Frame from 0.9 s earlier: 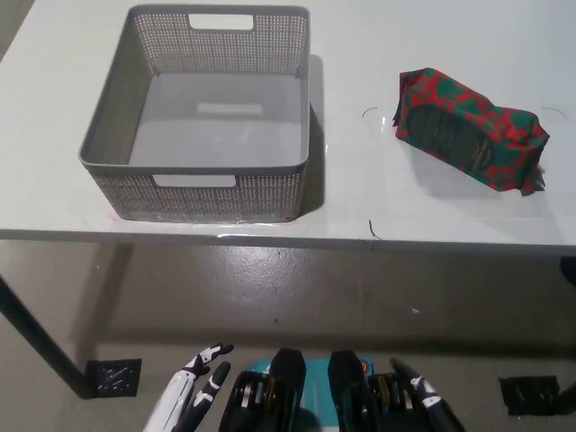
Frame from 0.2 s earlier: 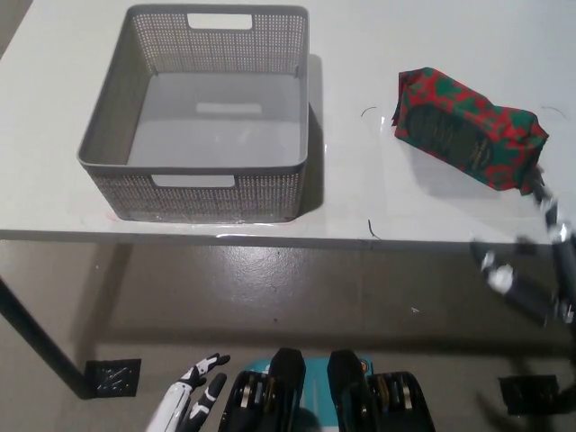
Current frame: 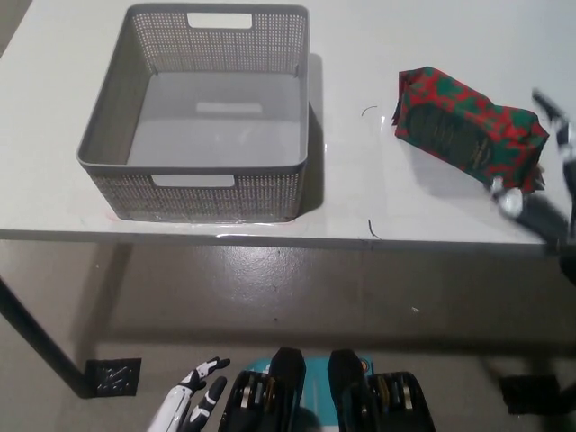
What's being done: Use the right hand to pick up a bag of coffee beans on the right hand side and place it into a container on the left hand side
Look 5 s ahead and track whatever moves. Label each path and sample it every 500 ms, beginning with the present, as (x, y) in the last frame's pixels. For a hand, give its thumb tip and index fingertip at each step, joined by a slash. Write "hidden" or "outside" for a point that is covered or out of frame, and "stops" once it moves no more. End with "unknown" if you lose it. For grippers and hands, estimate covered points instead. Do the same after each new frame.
red and green coffee bag: (472, 131) (472, 131) (472, 131) (472, 131) (472, 131) (472, 131) (470, 131) (465, 132) (466, 126) (468, 120) (443, 73)
left robot hand: (223, 378)/(218, 358) (221, 393)/(216, 375) (216, 430)/(218, 408) (216, 430)/(217, 409) (216, 430)/(217, 410) (216, 430)/(217, 412) (216, 430)/(217, 411) (217, 429)/(216, 408) (218, 419)/(215, 399) (216, 425)/(214, 403) (214, 430)/(214, 410)
right robot hand: (491, 183)/(535, 93) (451, 98)/(481, 20) (420, 158)/(453, 95) (425, 155)/(455, 90) (440, 122)/(463, 48) (459, 120)/(481, 54) (462, 141)/(484, 84) (461, 158)/(483, 106) (466, 154)/(489, 106) (469, 145)/(494, 99) (448, 96)/(482, 51)

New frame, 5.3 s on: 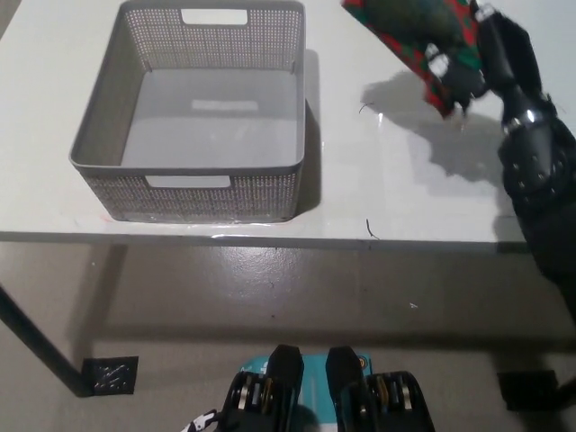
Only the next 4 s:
red and green coffee bag: (419, 29) (344, 2) (242, 29) (185, 90) (187, 146) stops
left robot hand: (214, 430)/(215, 411) (218, 430)/(219, 414) (223, 430)/(225, 418) outside outside outside (222, 390)/(223, 366) (205, 374)/(214, 342) (195, 361)/(209, 331)
right robot hand: (428, 49)/(468, 5) (346, 11)/(387, 0) (252, 45)/(281, 4) (199, 94)/(218, 14) (235, 78)/(269, 14) (400, 19)/(438, 0) (538, 143)/(574, 79) (452, 336)/(493, 247) (411, 400)/(451, 338)

